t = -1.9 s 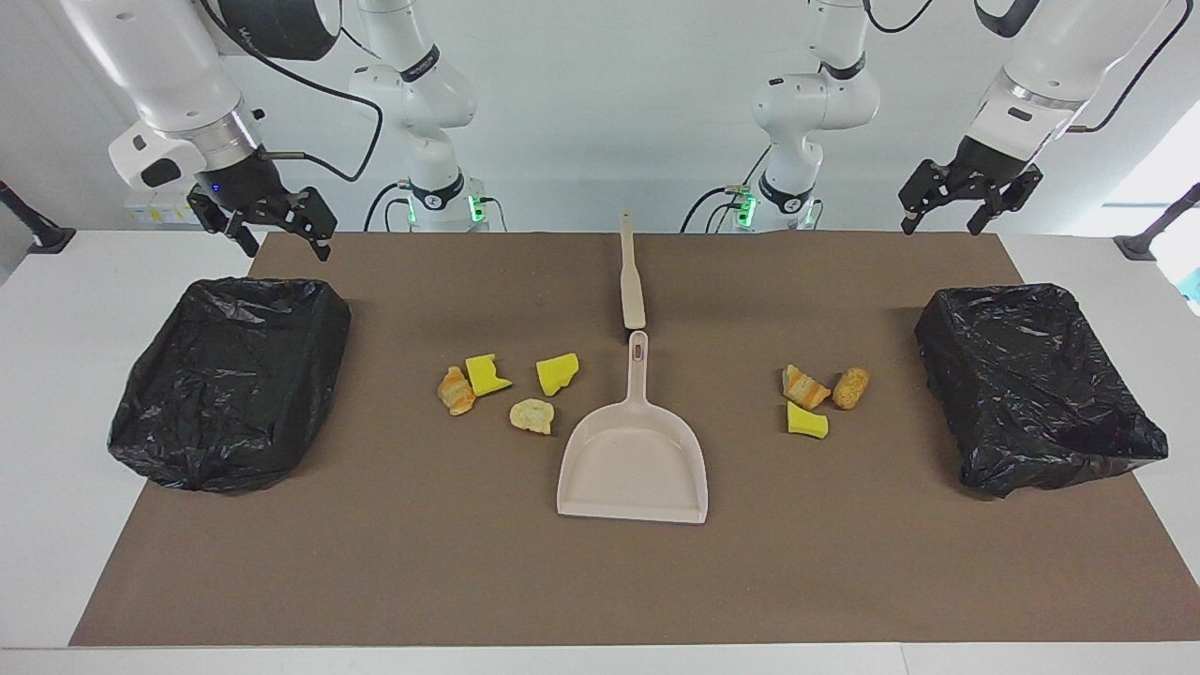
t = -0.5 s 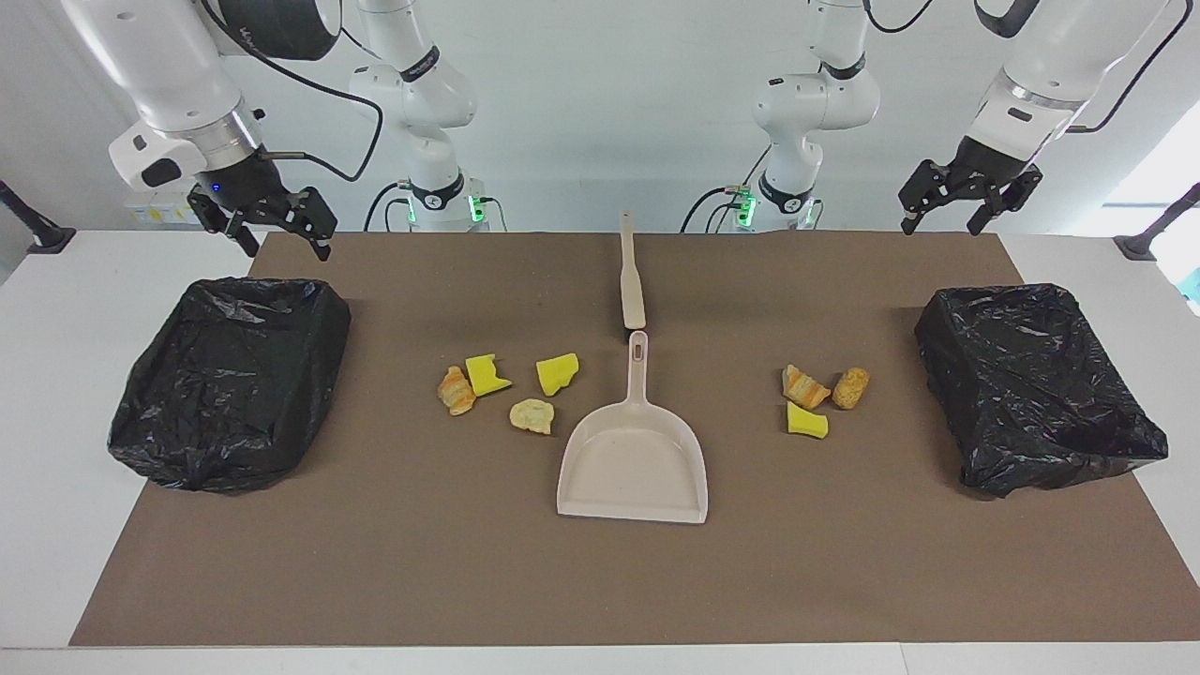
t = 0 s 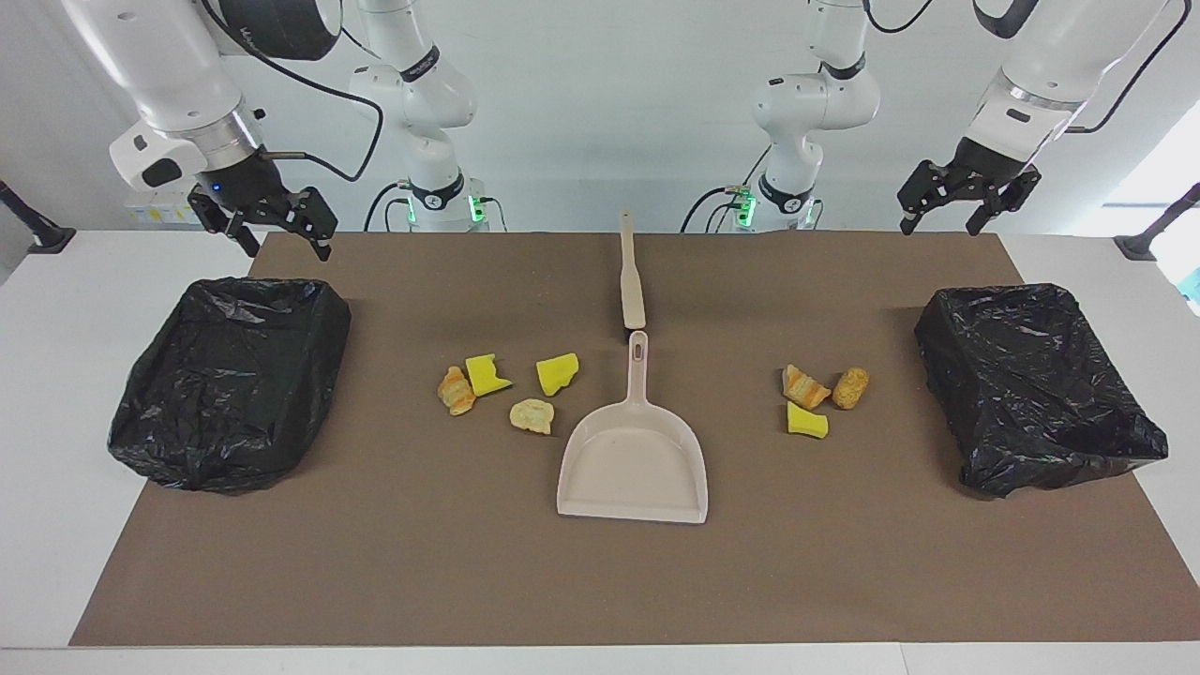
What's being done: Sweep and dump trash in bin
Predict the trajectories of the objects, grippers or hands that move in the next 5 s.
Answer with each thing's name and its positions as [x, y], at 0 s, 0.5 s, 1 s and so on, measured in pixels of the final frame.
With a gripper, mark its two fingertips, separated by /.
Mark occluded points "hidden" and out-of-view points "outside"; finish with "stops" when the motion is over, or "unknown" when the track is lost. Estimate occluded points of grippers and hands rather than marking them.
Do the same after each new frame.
robot's left gripper: [910, 230]/[971, 230] [909, 231]/[971, 230] [909, 231]/[971, 230] [909, 231]/[971, 230] [909, 231]/[971, 230] [908, 232]/[969, 231] [846, 243]/[905, 246] [727, 227]/[781, 230] [662, 207]/[713, 212] [623, 230]/[668, 234] [607, 246]/[650, 250]
robot's right gripper: [257, 252]/[323, 256] [257, 252]/[323, 256] [257, 252]/[324, 256] [257, 252]/[324, 256] [258, 252]/[324, 256] [259, 252]/[325, 256] [262, 251]/[328, 254] [308, 269]/[375, 267] [366, 316]/[430, 311] [452, 353]/[511, 352] [548, 353]/[604, 358]

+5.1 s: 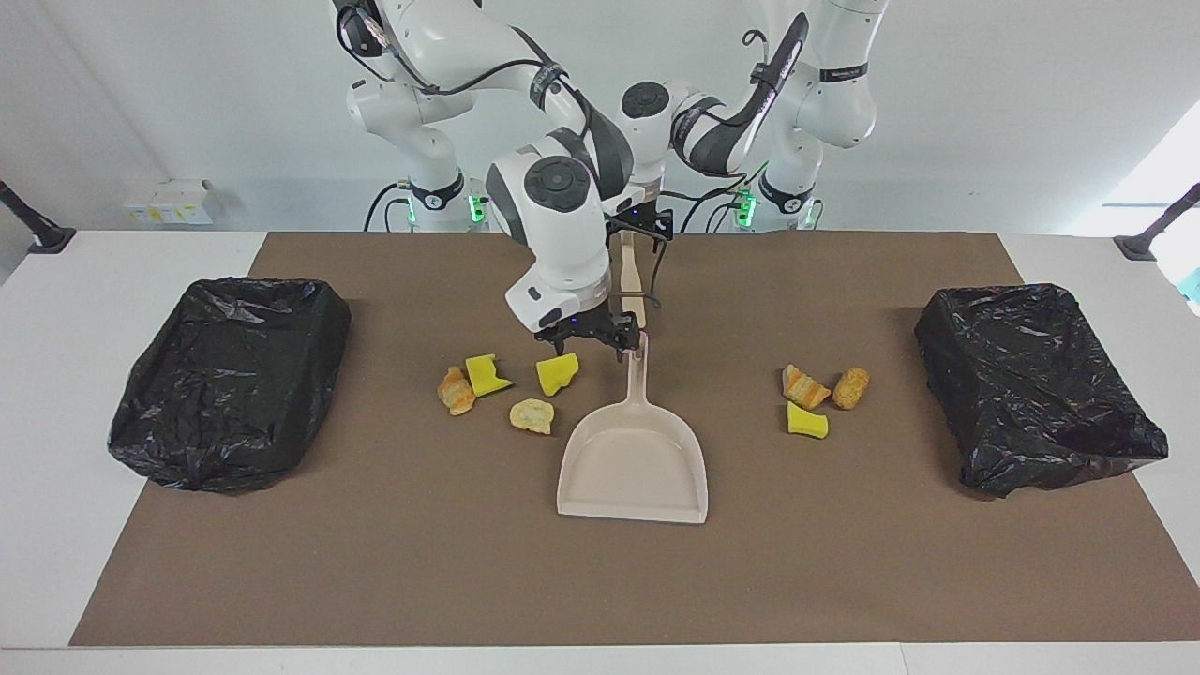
beige dustpan: [634, 454] [634, 454] [634, 454] [635, 455] [635, 457] [637, 435] [631, 408] [618, 380] stops
beige hand brush: [632, 283] hidden hidden hidden [784, 248] [867, 296] [903, 331] [890, 350] [855, 360] [794, 375] [726, 364]
striped bread piece: [804, 386] [804, 386] [804, 386] [804, 386] [804, 386] [804, 386] [804, 386] [803, 387] [796, 388] [752, 387] [686, 381]
golden brown nugget: [849, 388] [849, 388] [849, 388] [849, 388] [849, 388] [849, 388] [849, 388] [848, 390] [835, 399] [779, 412] [707, 407]
yellow sponge piece: [806, 422] [806, 422] [806, 422] [806, 422] [806, 422] [806, 422] [806, 422] [806, 422] [800, 423] [749, 427] [679, 420]
robot's left gripper: [607, 247]/[650, 251] [626, 251]/[639, 252] [644, 236]/[656, 237] [700, 199]/[713, 201] [771, 191]/[785, 193] [854, 249]/[868, 249] [882, 291]/[895, 290] [864, 310]/[876, 307] [829, 321]/[841, 319] [769, 335]/[781, 333] [706, 323]/[719, 323]
robot's right gripper: [563, 353]/[618, 359] [607, 369]/[659, 376] [623, 367]/[660, 371] [629, 368]/[647, 370] [614, 367]/[632, 366] [587, 353]/[603, 347] [554, 352]/[565, 340] [533, 351]/[538, 336] stops

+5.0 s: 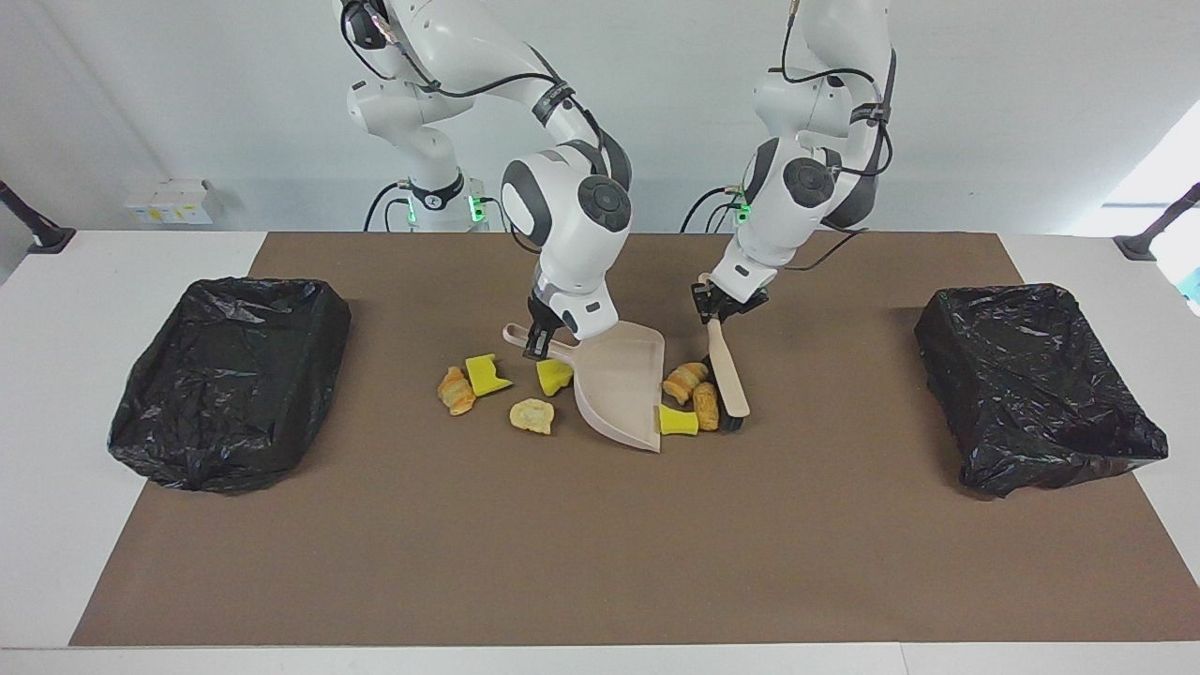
beige dustpan: [611, 379] [617, 383] [632, 384] [634, 384] [634, 384] [634, 384] [634, 384] [634, 384] [618, 378] [580, 364] [475, 358]
beige hand brush: [724, 364] [684, 358] [688, 354] [751, 341] [729, 348] [685, 328] [751, 306] [776, 302] [778, 299] [782, 302] [714, 316]
striped bread piece: [684, 381] [668, 377] [673, 375] [684, 381] [680, 379] [647, 369] [654, 366] [656, 367] [641, 361] [605, 344] [501, 338]
golden brown nugget: [705, 407] [671, 407] [664, 407] [664, 407] [663, 407] [658, 405] [658, 405] [658, 405] [644, 399] [610, 385] [507, 379]
yellow sponge piece: [677, 420] [645, 424] [632, 418] [632, 418] [632, 418] [632, 418] [632, 418] [632, 418] [617, 413] [582, 402] [475, 401]
robot's left gripper: [705, 323]/[717, 323] [667, 314]/[680, 315] [675, 300]/[689, 302] [741, 288]/[754, 288] [710, 302]/[723, 303] [675, 282]/[688, 283] [732, 250]/[746, 250] [754, 253]/[767, 252] [755, 249]/[768, 248] [759, 252]/[772, 251] [694, 270]/[707, 270]
robot's right gripper: [529, 357]/[533, 342] [532, 371]/[535, 357] [545, 375]/[548, 360] [547, 374]/[550, 359] [547, 374]/[550, 359] [547, 374]/[550, 359] [547, 374]/[550, 359] [547, 374]/[550, 359] [547, 374]/[549, 359] [481, 364]/[483, 348] [365, 368]/[368, 350]

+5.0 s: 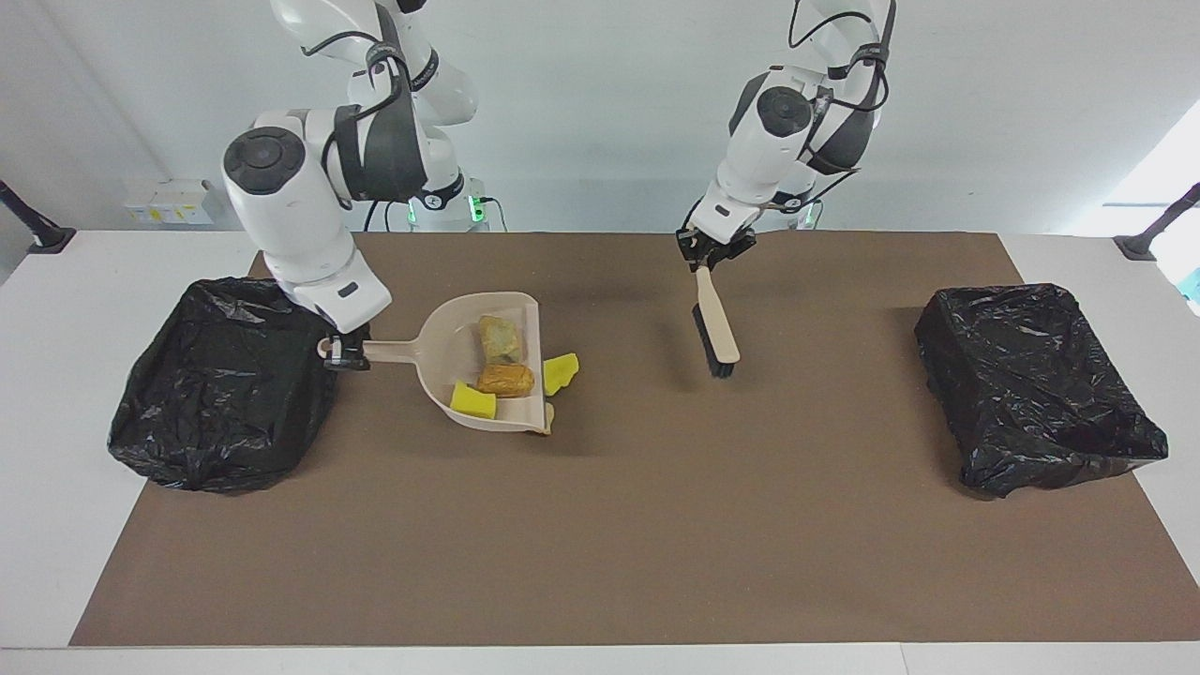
beige dustpan: [472, 358] [362, 345] [277, 327] [188, 315] [173, 337] [137, 321] [130, 310] [138, 308] [125, 285] [151, 303] [151, 295]
beige hand brush: [713, 317] [669, 319] stops
striped bread piece: [499, 337] [392, 323] [316, 308] [243, 300] [242, 333] [233, 345] stops
golden brown nugget: [504, 379] [396, 364] [311, 349] [222, 341] [255, 373] [275, 362] stops
yellow sponge piece: [472, 401] [358, 386] [270, 366] [177, 353] [186, 378] [158, 364] [160, 353] [172, 351] [158, 329] [227, 363] [223, 384]
robot's left gripper: [692, 271]/[705, 270] [653, 275]/[666, 274] [649, 274]/[661, 273] [650, 279]/[662, 279] [639, 282]/[680, 279] [687, 311]/[733, 303] [756, 291]/[805, 288] [817, 289]/[868, 290] [858, 259]/[916, 260] [886, 257]/[946, 257] [915, 256]/[976, 256]
robot's right gripper: [362, 368]/[365, 350] [245, 352]/[250, 335] [147, 321]/[156, 303] [51, 282]/[63, 265] [45, 292]/[58, 275] [3, 263]/[17, 246] [30, 273]/[40, 256] outside/[9, 226] outside [60, 258]/[67, 241] [18, 216]/[27, 200]

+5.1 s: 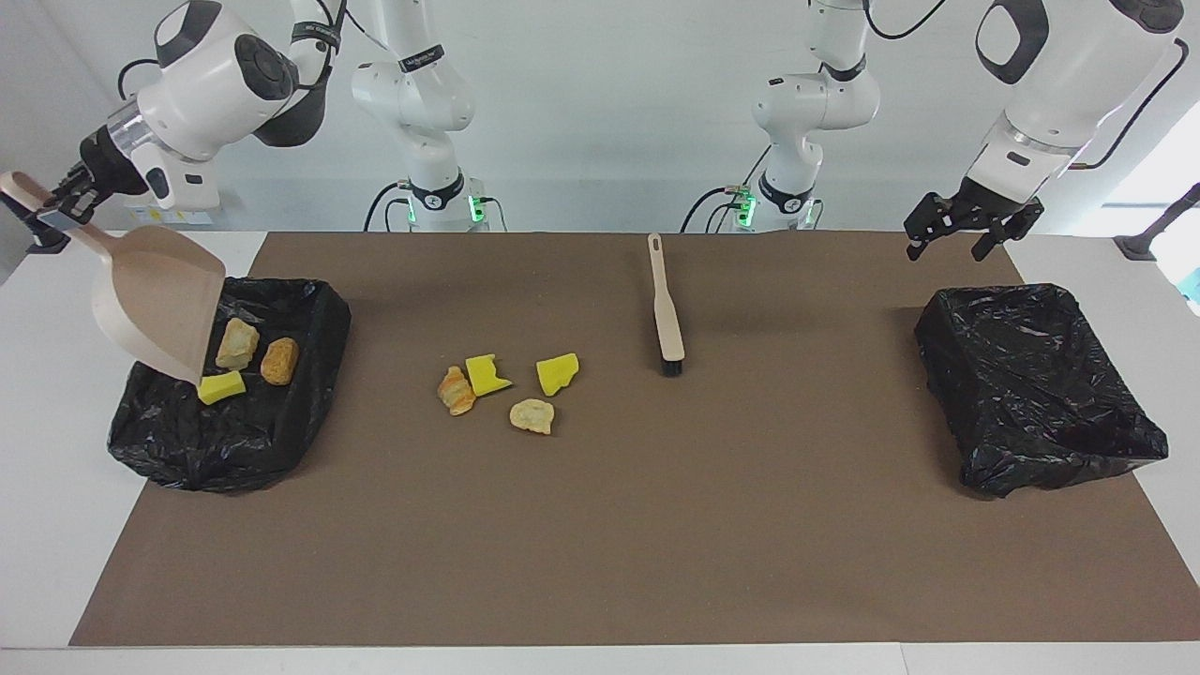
beige dustpan: [150, 292] [228, 315] [291, 320] [378, 341] [455, 382] [513, 427] [597, 446] [666, 476] [680, 473] stops
robot's left gripper: [916, 256]/[977, 256] [906, 253]/[968, 252] [904, 252]/[966, 251] [915, 229]/[978, 228] [918, 222]/[980, 219] stops
robot's right gripper: [31, 222]/[41, 207] [107, 253]/[121, 240] [170, 261]/[185, 249] [286, 279]/[302, 268] [386, 303]/[403, 294] [469, 340]/[488, 334] [564, 352]/[583, 349] [637, 385]/[655, 383] [655, 385]/[683, 384] [649, 373]/[702, 369] [649, 323]/[699, 318]

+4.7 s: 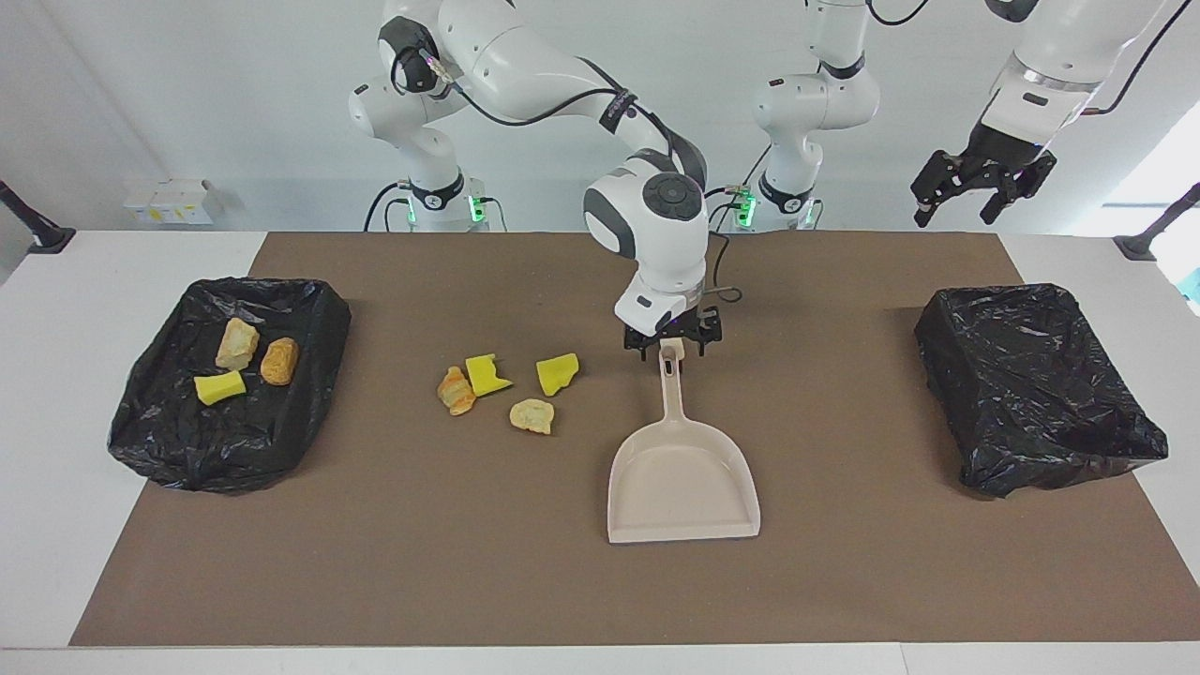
beige hand brush: [668, 317] [668, 317] [668, 317] [668, 317] [656, 314] [598, 309] [533, 314] [478, 342] [434, 363] [408, 377] [397, 382]
robot's left gripper: [924, 222]/[986, 219] [924, 222]/[986, 219] [924, 222]/[986, 219] [924, 222]/[986, 219] [924, 222]/[986, 219] [923, 222]/[985, 219] [867, 252]/[931, 252] [764, 333]/[823, 332] [673, 382]/[726, 380] [649, 390]/[699, 388] [651, 387]/[682, 386]
robot's right gripper: [646, 357]/[698, 353] [650, 295]/[697, 293] [642, 274]/[686, 273] [644, 271]/[673, 271] [649, 270]/[661, 270] [609, 247]/[622, 249] [543, 254]/[557, 257] [490, 279]/[504, 282] [431, 302]/[446, 303] [405, 313]/[421, 313] [395, 320]/[410, 320]

